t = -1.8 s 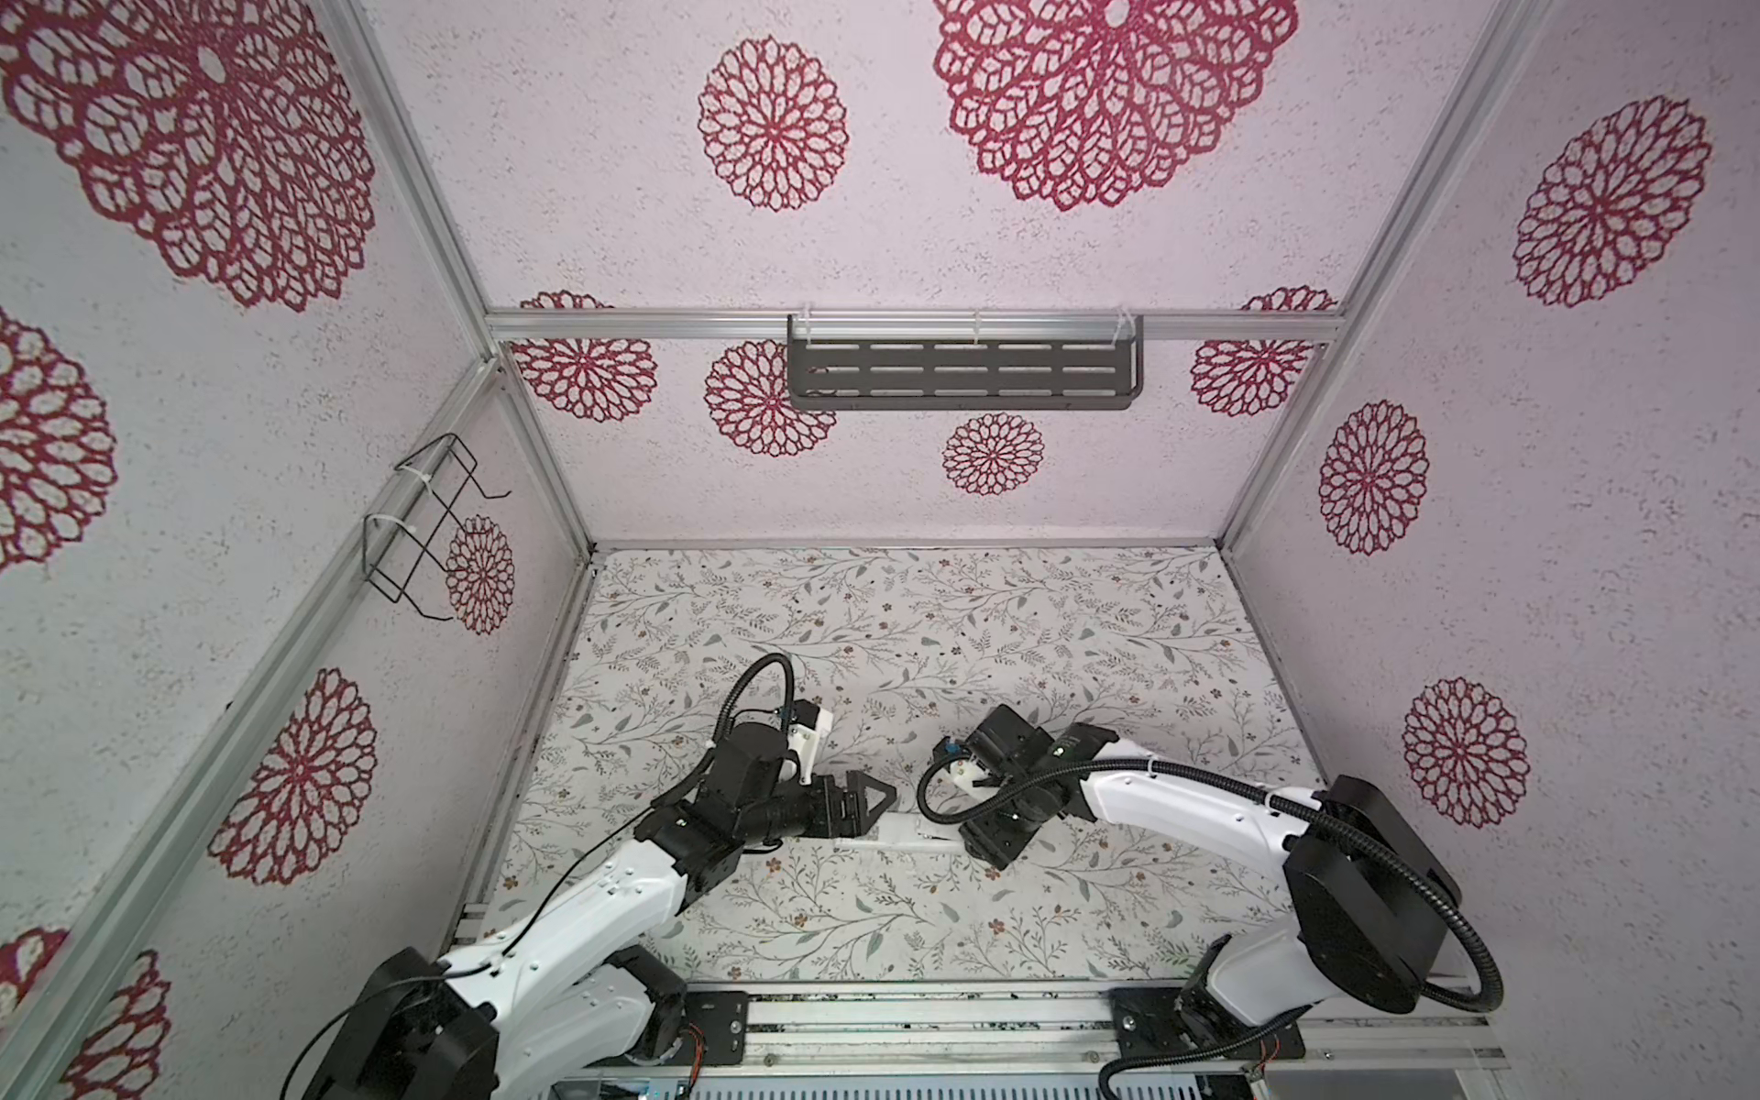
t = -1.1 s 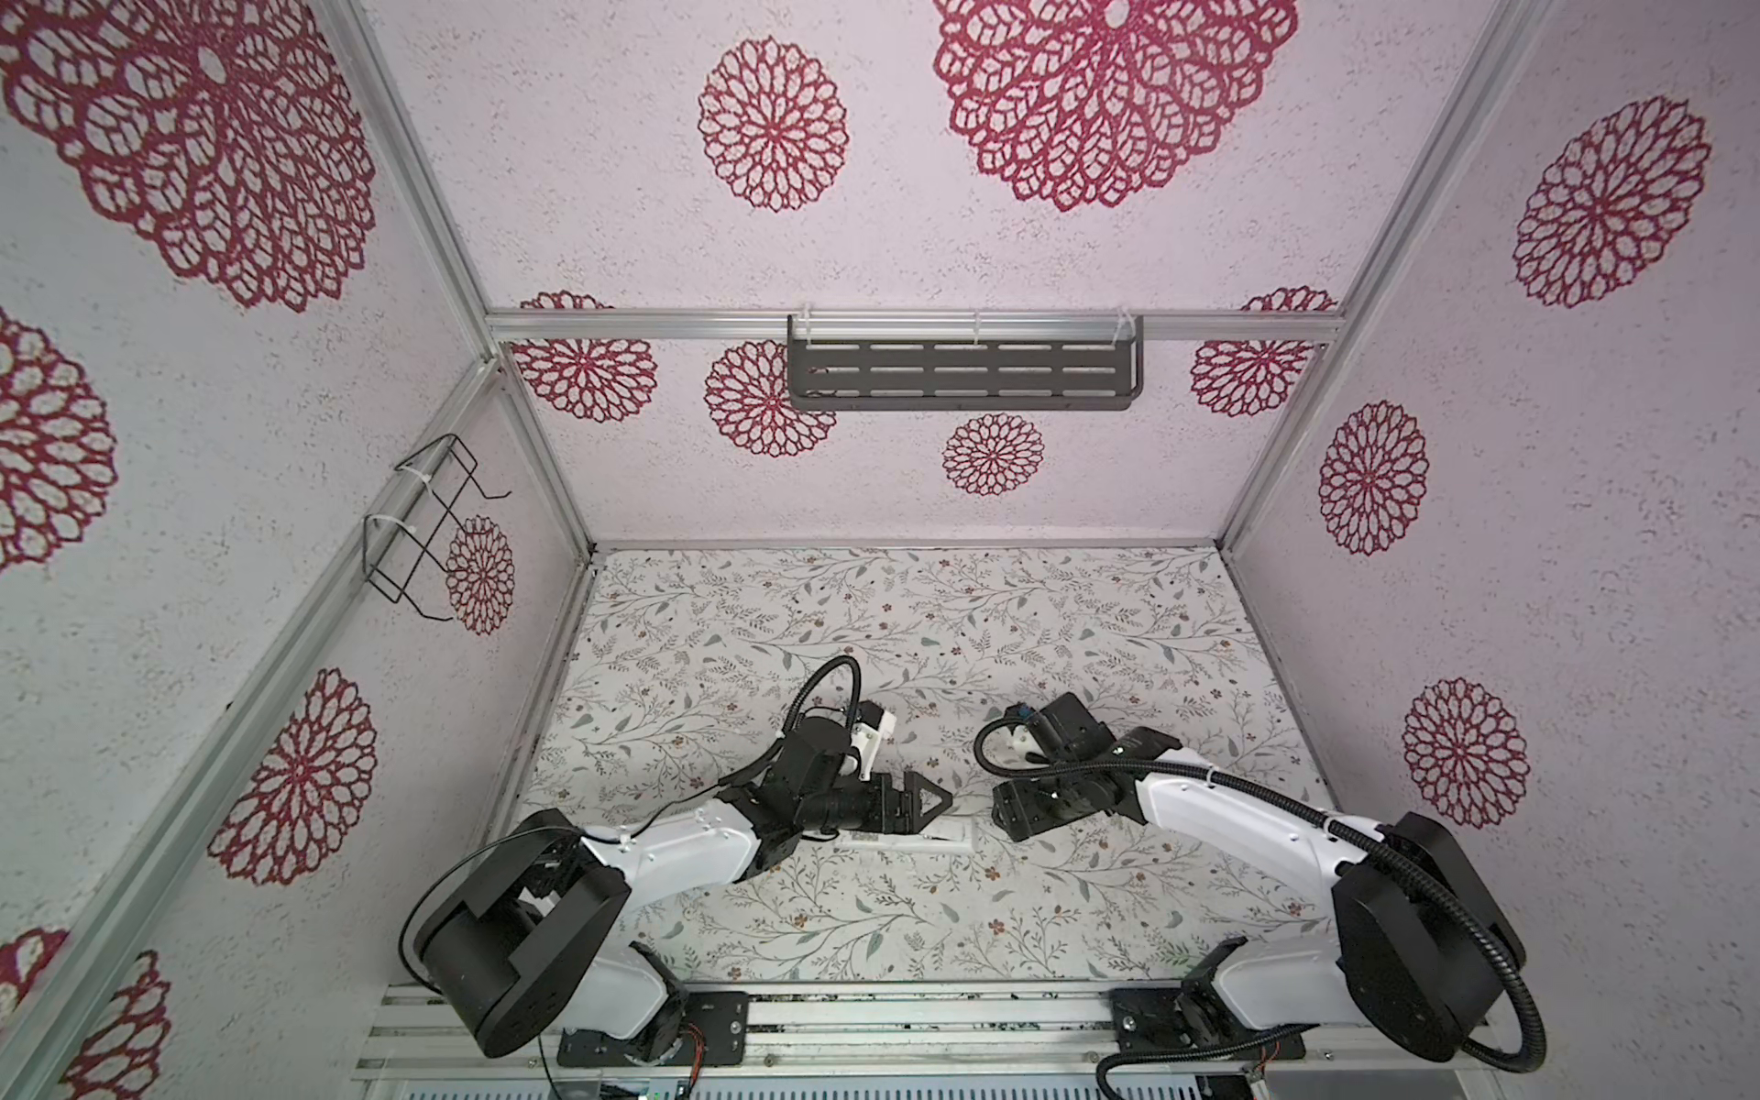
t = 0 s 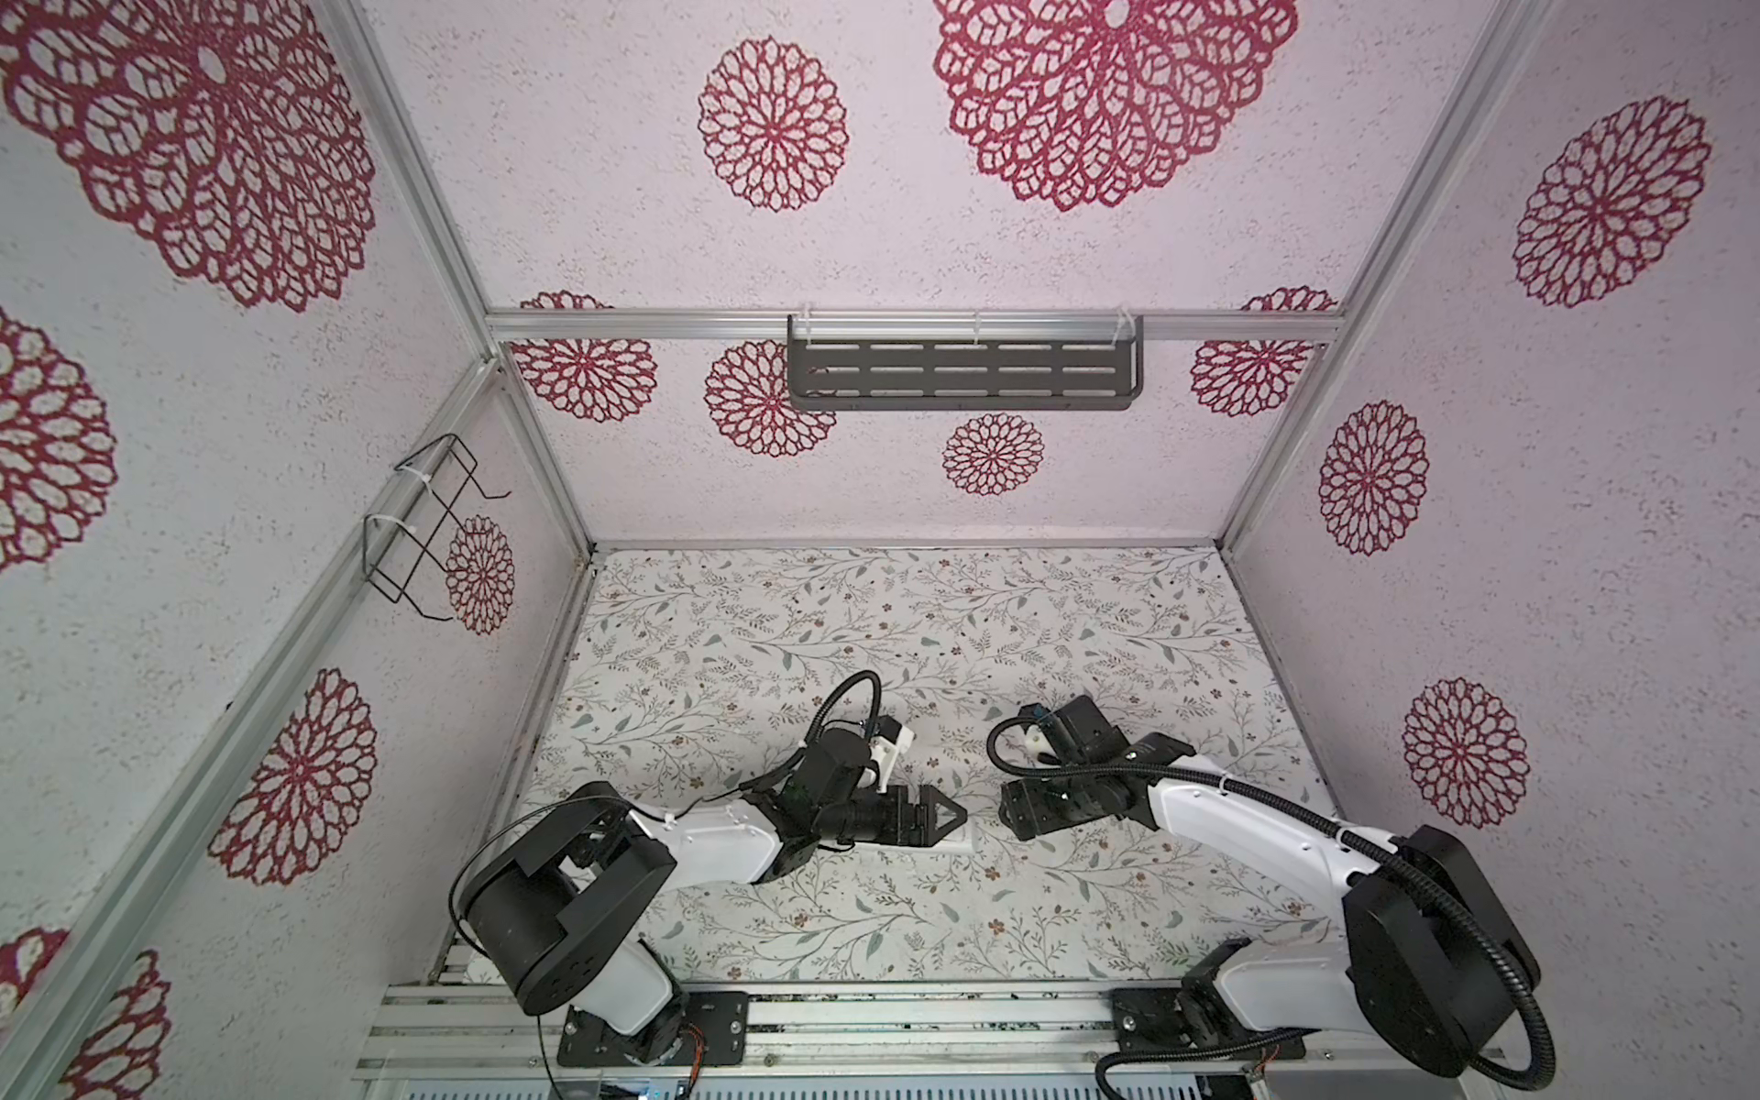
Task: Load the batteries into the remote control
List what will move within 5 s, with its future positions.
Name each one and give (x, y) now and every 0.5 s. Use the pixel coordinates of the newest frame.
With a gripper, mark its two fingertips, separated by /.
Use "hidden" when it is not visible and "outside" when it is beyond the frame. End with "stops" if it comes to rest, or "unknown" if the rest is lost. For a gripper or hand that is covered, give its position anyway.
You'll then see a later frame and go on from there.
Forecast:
robot's left gripper: (919, 817)/(966, 818) (920, 819)/(967, 820) (909, 808)/(958, 810) (879, 799)/(931, 803) (878, 797)/(928, 801) (922, 812)/(930, 813) (934, 823)/(935, 823) (932, 823)/(934, 823) (826, 758)/(881, 754) (765, 767)/(824, 759) (758, 774)/(816, 765)
robot's right gripper: (1002, 817)/(1052, 804) (997, 817)/(1047, 803) (975, 817)/(1032, 803) (948, 821)/(1003, 806) (951, 819)/(1008, 804) (951, 820)/(1009, 804) (952, 820)/(1009, 804) (952, 821)/(1010, 804) (940, 829)/(983, 784) (939, 857)/(960, 800) (943, 857)/(955, 820)

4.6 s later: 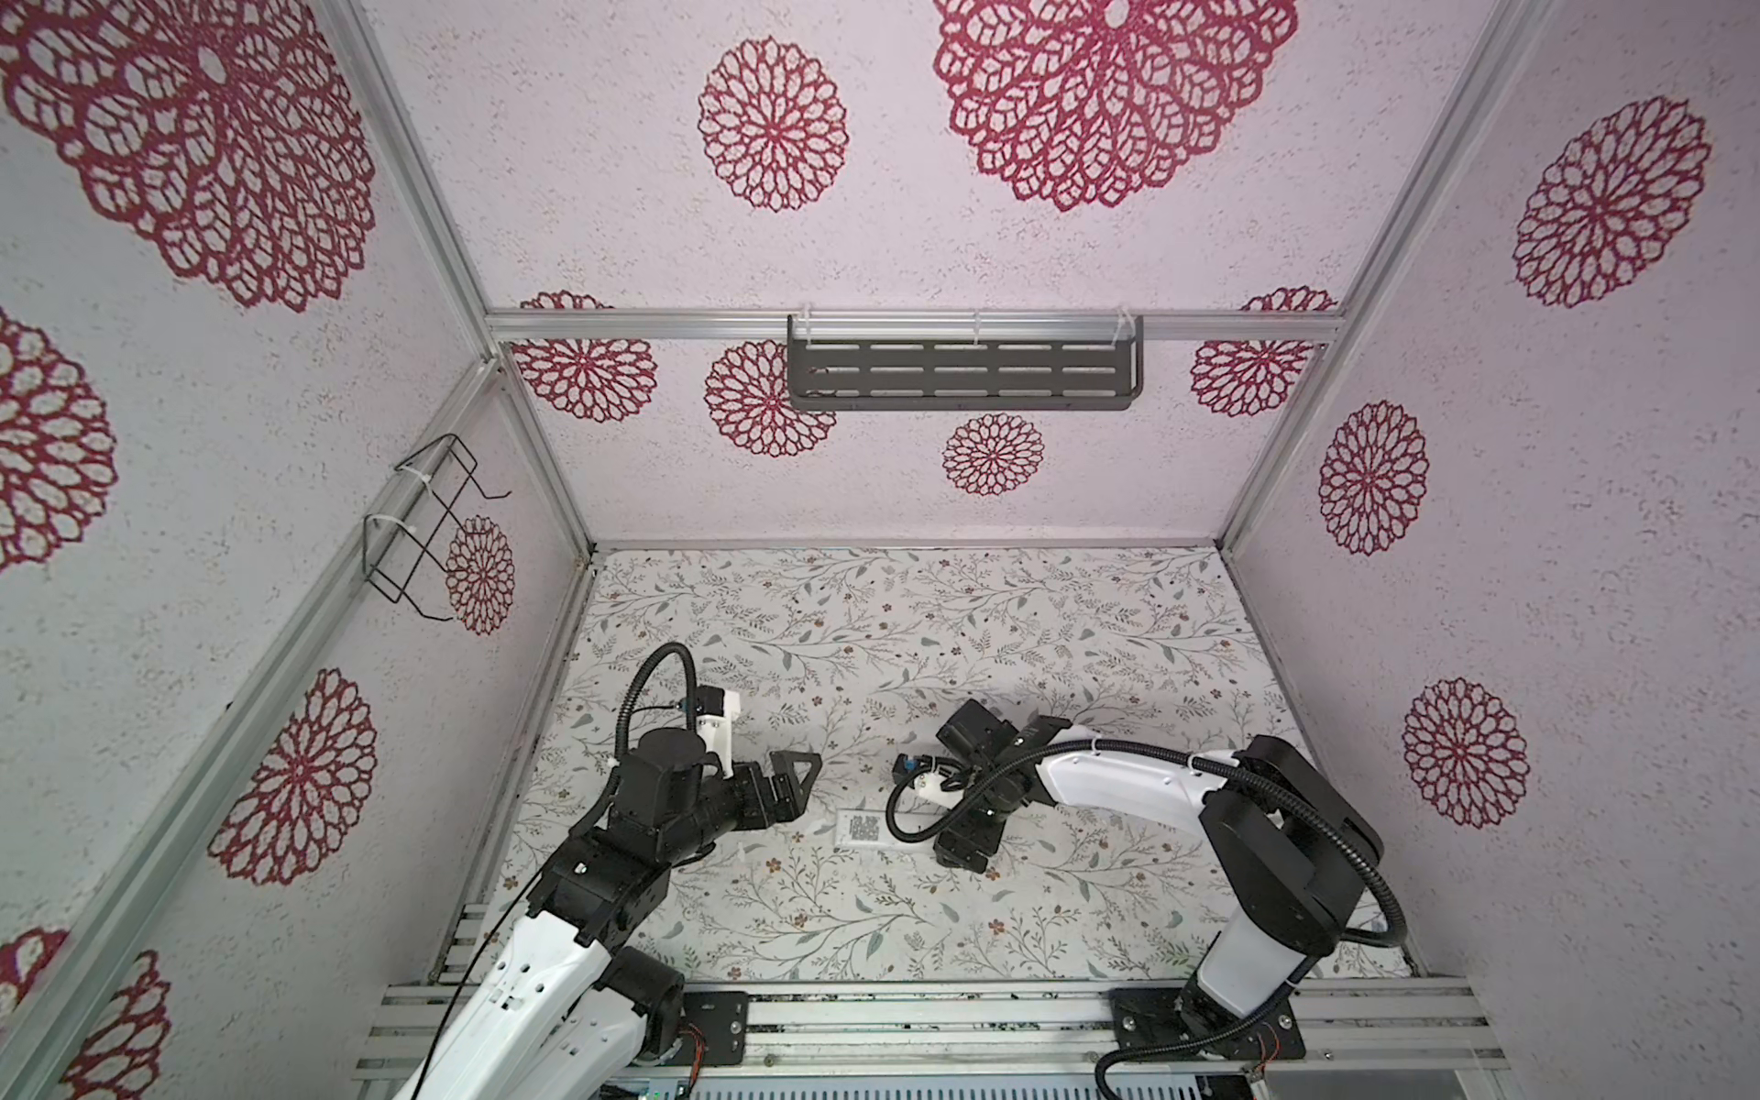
white remote control: (902, 830) (900, 818) (875, 751) (875, 715) (882, 711) (876, 698) (853, 733) (854, 748) (870, 746) stops
robot's left gripper: (761, 768)/(820, 761) (762, 777)/(819, 768) (803, 769)/(855, 773) (856, 724)/(898, 743) (896, 704)/(909, 717) (874, 694)/(899, 700) (834, 729)/(868, 729) (839, 747)/(871, 752) (847, 750)/(898, 754) (741, 678)/(810, 670) (588, 727)/(658, 700)
robot's right gripper: (943, 863)/(962, 808) (942, 855)/(951, 824) (906, 793)/(920, 773) (899, 772)/(902, 763) (899, 771)/(897, 758) (921, 755)/(933, 736) (984, 761)/(1041, 736) (1003, 777)/(1063, 750) (1002, 784)/(1060, 757) (1019, 751)/(1083, 721) (1075, 723)/(1141, 704)

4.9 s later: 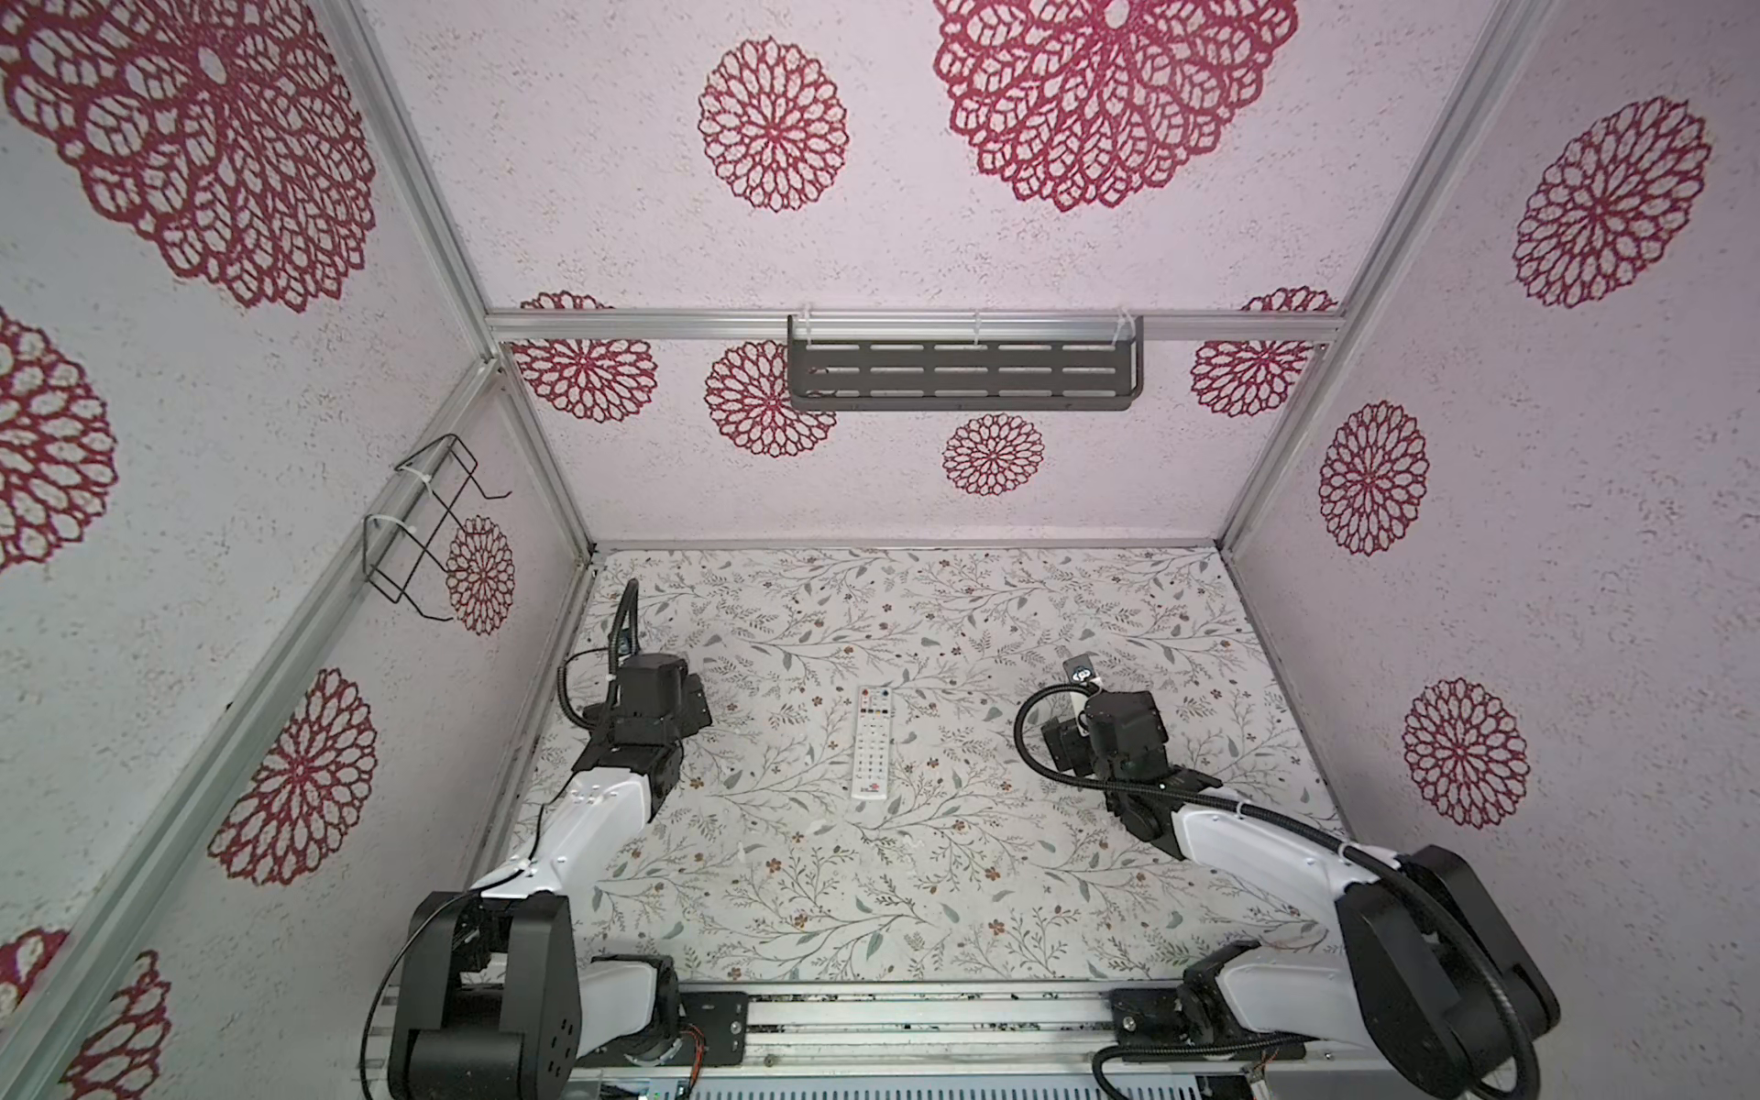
white remote control: (872, 745) (872, 745) (872, 745) (872, 745) (872, 745) (872, 745) (872, 745) (872, 745) (885, 806) (927, 1061) hidden
robot's right gripper: (1058, 721)/(1124, 698) (1116, 704)/(1187, 700) (1134, 697)/(1204, 705) stops

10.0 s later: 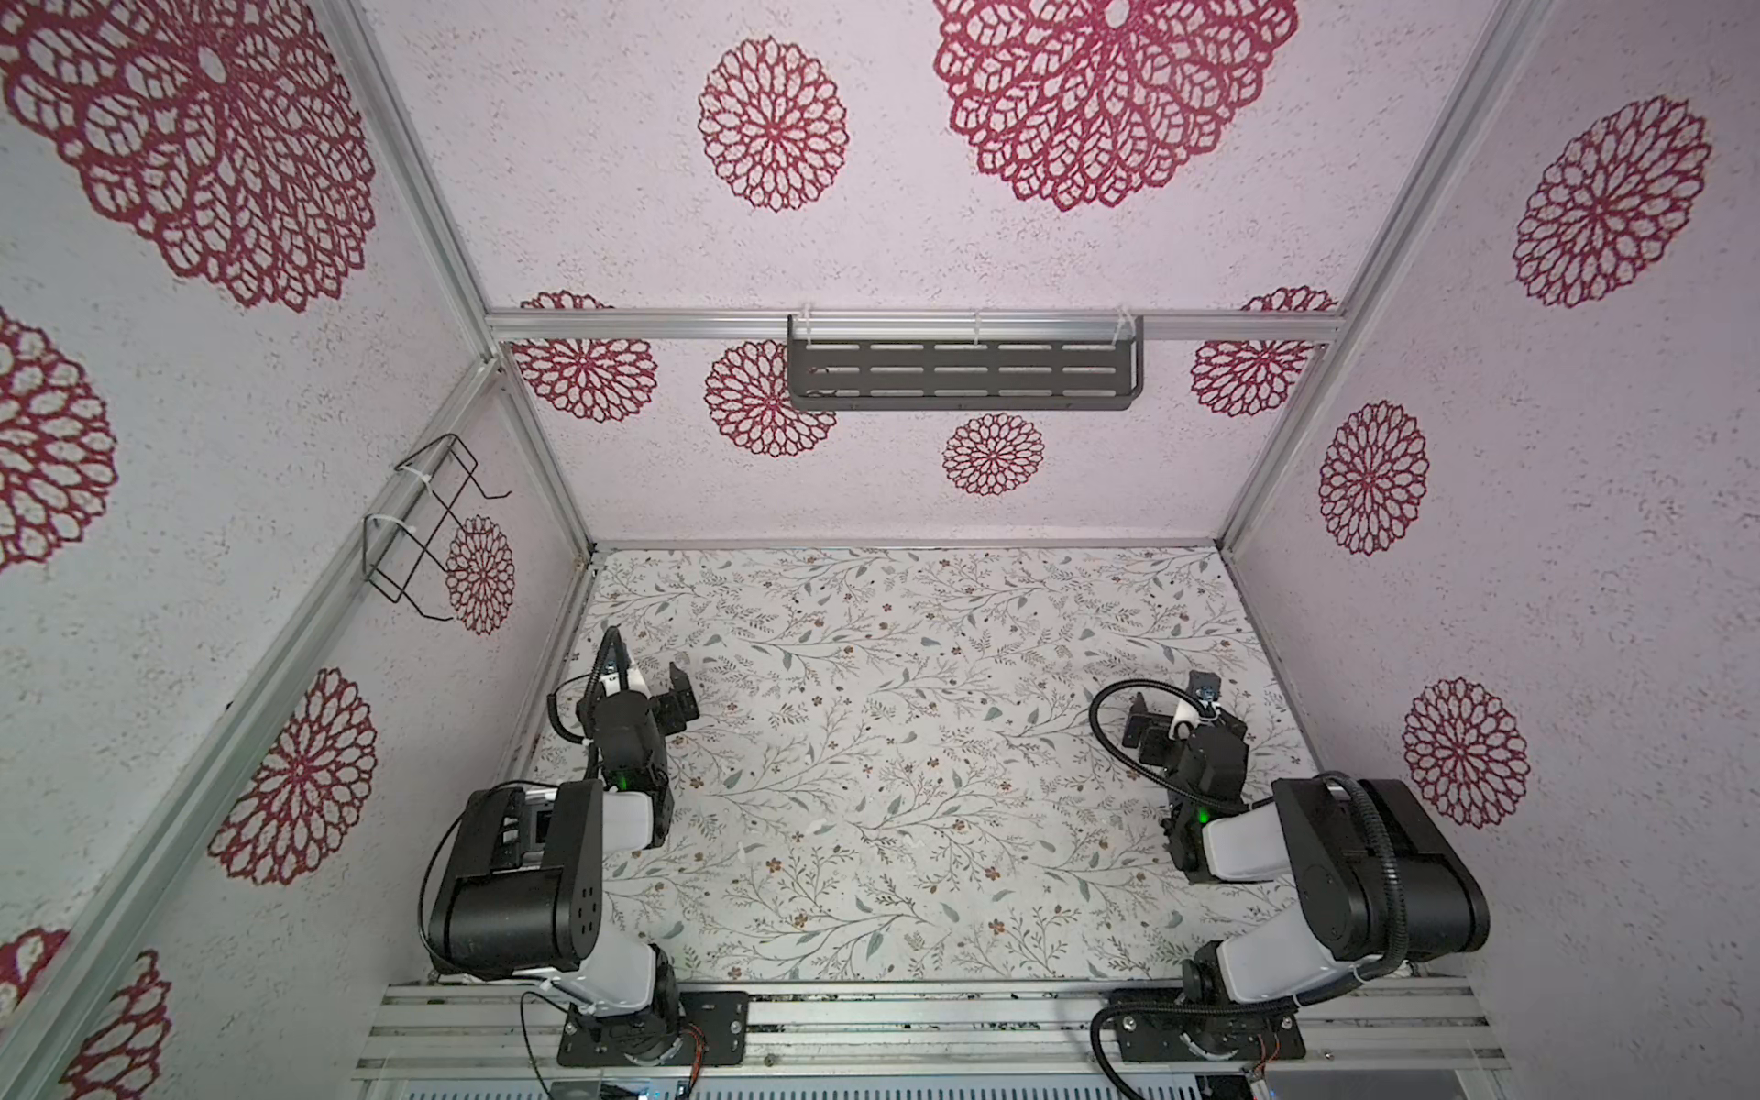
white remote control: hidden hidden (822, 1092) hidden hidden hidden hidden hidden hidden (858, 918) hidden
small black battery: hidden hidden (946, 789) (936, 758) (927, 731) (921, 706) (917, 681) hidden hidden hidden hidden

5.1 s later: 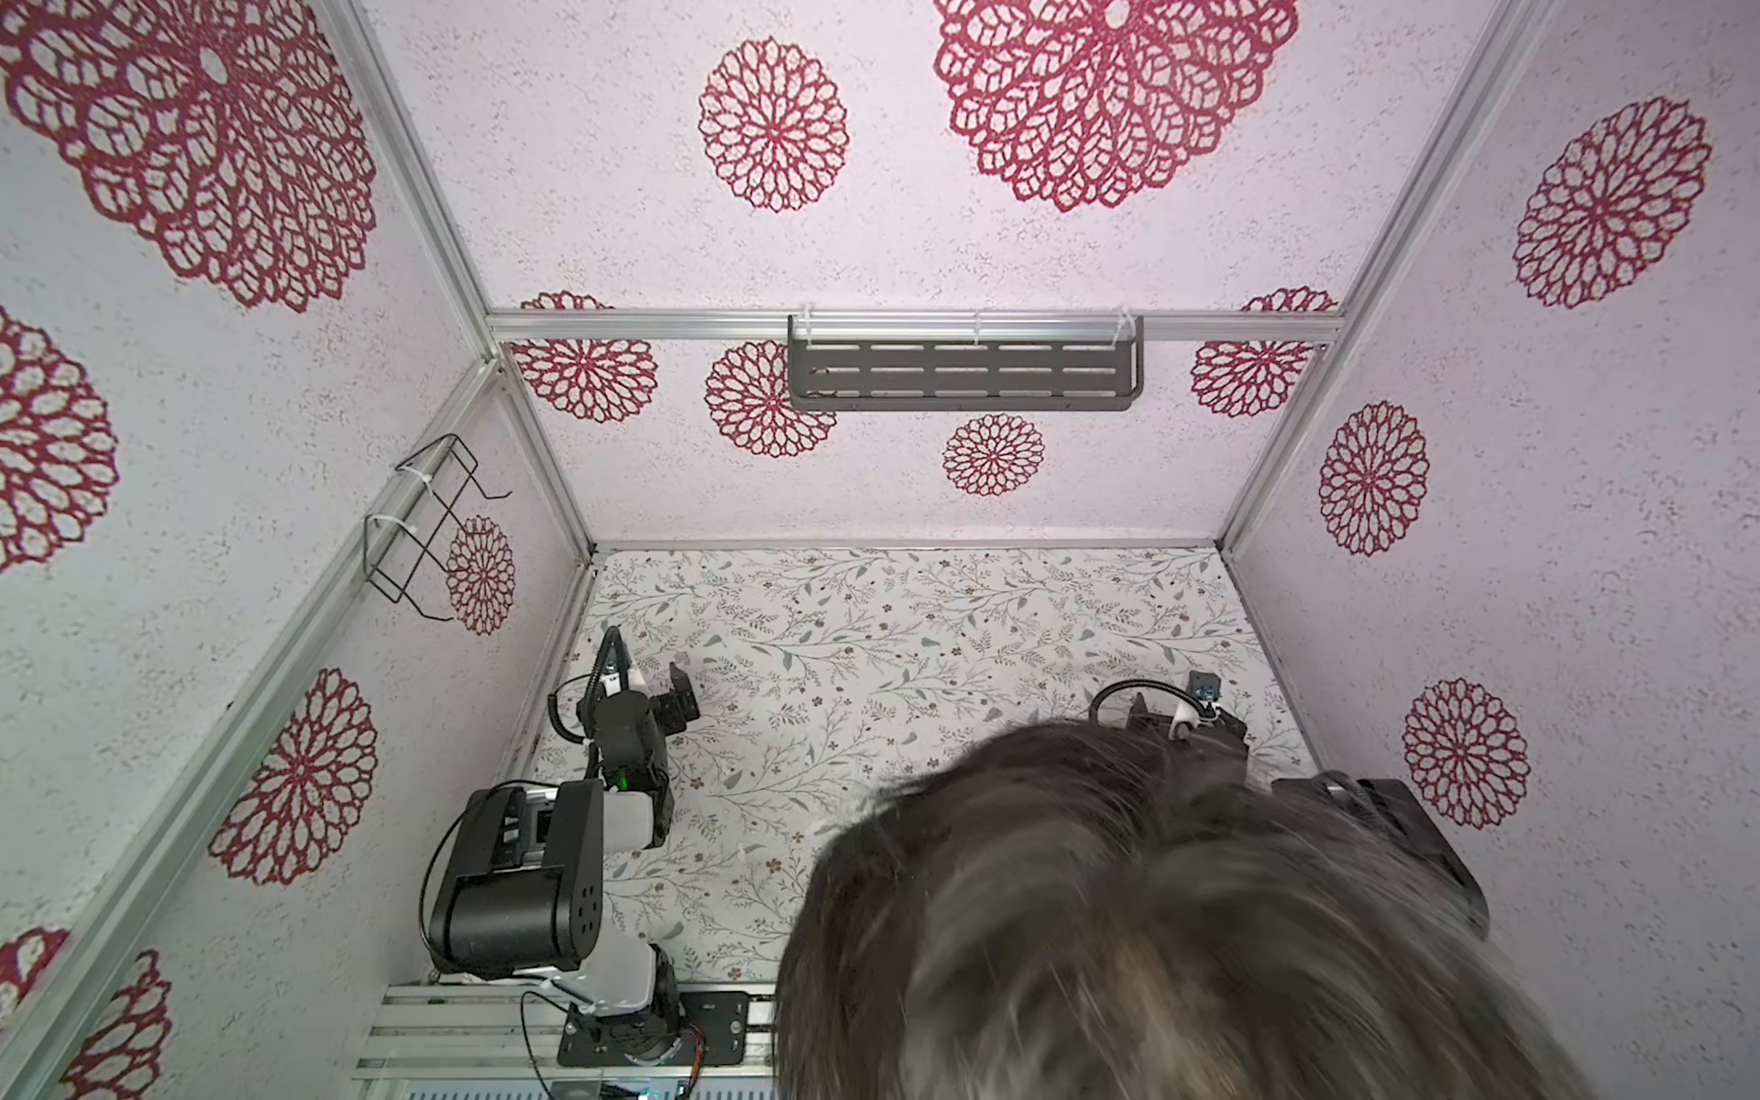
white remote control: hidden (960, 1094) hidden hidden (964, 1053) (921, 969) (878, 886) (864, 838) (891, 844) (918, 849) (935, 852)

